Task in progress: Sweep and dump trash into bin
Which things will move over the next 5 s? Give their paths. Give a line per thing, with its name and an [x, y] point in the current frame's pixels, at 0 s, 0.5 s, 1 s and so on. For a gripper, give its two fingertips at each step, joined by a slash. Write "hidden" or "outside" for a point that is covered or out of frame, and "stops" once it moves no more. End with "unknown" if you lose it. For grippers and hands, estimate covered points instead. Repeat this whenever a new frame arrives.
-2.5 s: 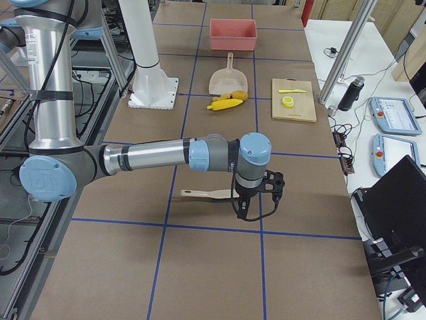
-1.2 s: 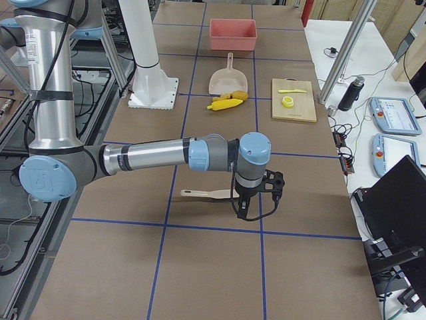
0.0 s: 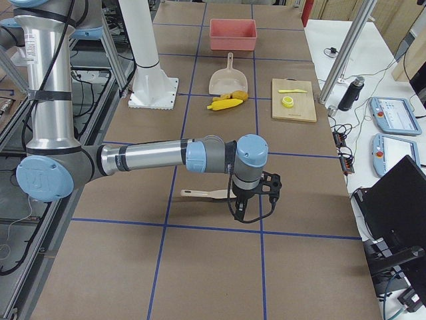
robot's left gripper: outside/[223, 5] [241, 12]/[234, 17] [246, 36]/[235, 39] [245, 43]/[232, 46] [244, 42]/[231, 44] [245, 41]/[231, 43] [241, 46]/[227, 49] [236, 57]/[222, 60] [238, 64]/[224, 66] [237, 69]/[224, 71] [233, 74]/[220, 74]
robot's right gripper: [242, 194]/[239, 217] [240, 192]/[237, 215] [236, 195]/[234, 218] [221, 187]/[217, 209] [206, 182]/[203, 203] [203, 180]/[202, 200] [202, 178]/[201, 197] [200, 181]/[199, 199] [197, 183]/[196, 202] [195, 186]/[193, 202] [190, 192]/[189, 200]

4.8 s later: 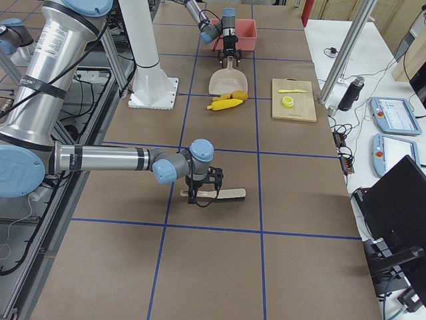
beige hand brush with black bristles: [217, 195] [219, 184] [220, 173] [223, 157] [225, 139] [223, 124] [218, 115] [219, 109] [221, 104] [221, 100] [221, 95]
yellow corn cob: [225, 104] [225, 104] [225, 104] [225, 104] [225, 104] [225, 104] [225, 104] [226, 103] [226, 101] [225, 97] [225, 94]
tan ginger root: [222, 98] [222, 98] [222, 98] [222, 98] [222, 98] [222, 98] [222, 98] [223, 98] [221, 96] [221, 93] [221, 88]
robot's right gripper: [192, 189]/[191, 202] [188, 192]/[188, 198] [192, 173]/[191, 179] [196, 152]/[196, 157] [199, 135]/[198, 140] [198, 118]/[197, 122] [192, 110]/[191, 114] [194, 106]/[194, 109] [198, 101]/[197, 105] [198, 97]/[198, 100] [199, 90]/[198, 94]

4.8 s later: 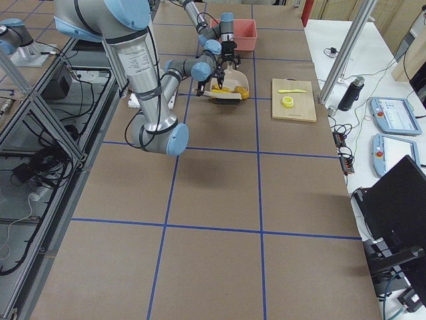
beige hand brush with black bristles: [220, 97] [221, 92] [221, 86] [222, 83] [224, 83] [229, 96] [234, 108] [236, 129] [233, 153] [230, 177] [225, 188]
beige dustpan: [230, 81] [230, 82] [230, 82] [230, 82] [230, 82] [231, 81] [231, 81] [236, 72] [243, 56] [251, 39] [249, 25]
yellow corn cob: [225, 95] [225, 92] [224, 89] [224, 88] [224, 87] [225, 87] [225, 87] [230, 79] [237, 61] [245, 44] [246, 28]
brown potato: [242, 93] [242, 89] [242, 85] [242, 82] [242, 82] [242, 82] [242, 82] [245, 72] [252, 53] [259, 34] hidden
tan ginger root: [221, 89] [221, 87] [221, 84] [221, 83] [221, 83] hidden hidden hidden hidden [241, 41] [240, 26]
robot's left gripper: [233, 77]/[220, 78] [233, 77]/[220, 78] [233, 77]/[220, 78] [233, 77]/[220, 78] [232, 78]/[221, 79] [229, 79]/[223, 79] [226, 79]/[226, 79] [227, 76]/[226, 76] [234, 60]/[234, 60] [240, 41]/[240, 41] [239, 23]/[238, 23]
robot's right gripper: [198, 94]/[198, 97] [199, 86]/[199, 89] [199, 80]/[199, 83] [199, 77]/[199, 81] [201, 77]/[201, 80] [203, 80]/[203, 83] [209, 101]/[209, 104] [215, 126]/[215, 129] [213, 146]/[213, 150] [203, 171]/[202, 176] [193, 187]/[192, 192]

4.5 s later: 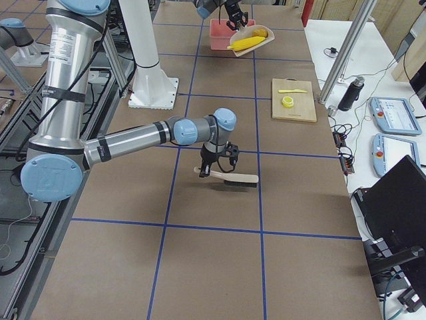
beige hand brush with black bristles: [230, 178] [225, 188] [220, 199] [217, 204] [215, 205] [213, 207] [212, 208] [211, 207] hidden hidden hidden
beige dustpan: [251, 39] [249, 24] [247, 9] [245, 2] [244, 1] [244, 1] [244, 1] [244, 1] [245, 1] [246, 1] [248, 3]
yellow corn cob: [246, 43] [246, 28] [247, 12] [246, 4] [244, 5] [245, 6] [240, 19] [233, 40] stops
brown potato: [260, 33] hidden hidden hidden hidden hidden hidden [239, 10] [243, 21] [247, 33] [246, 34]
tan ginger root: [241, 41] [240, 26] [239, 11] [238, 3] [237, 3] [236, 3] [240, 11] [245, 26] [244, 31] [244, 37] [244, 37]
robot's left gripper: [240, 40]/[240, 40] [238, 22]/[238, 22] [233, 8]/[232, 8] [229, 3]/[229, 3] outside/[230, 0] outside outside outside outside outside outside
robot's right gripper: [202, 171]/[202, 176] [193, 187]/[192, 193] [189, 197]/[188, 203] [188, 199]/[187, 205] [187, 200]/[187, 206] [188, 201]/[187, 207] [191, 193]/[189, 208] [203, 188]/[201, 208] [218, 210]/[218, 232] [226, 219]/[226, 242] [237, 205]/[236, 228]

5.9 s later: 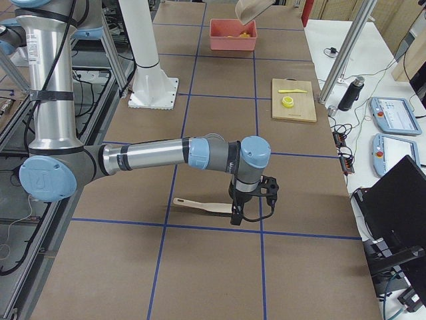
beige dustpan: [252, 7] [243, 33] [234, 59] [229, 74] [226, 79] stops
robot's left gripper: [241, 6]/[241, 6] [241, 33]/[240, 33] [232, 61]/[232, 61] [224, 73]/[224, 73] [223, 76]/[223, 76] [224, 78]/[223, 78] [236, 66]/[222, 67] [249, 37]/[236, 42] [253, 5]/[244, 14] outside/[235, 2] outside/[230, 2]

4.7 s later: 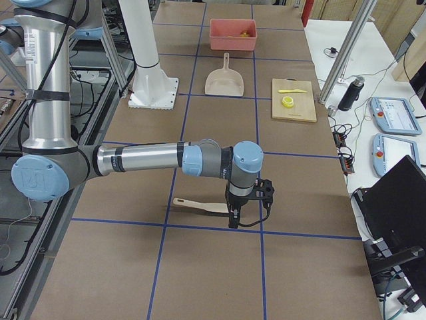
robot's left gripper: outside/[232, 2] [229, 1]/[229, 4] [225, 3]/[225, 8] [222, 4]/[222, 9] stops

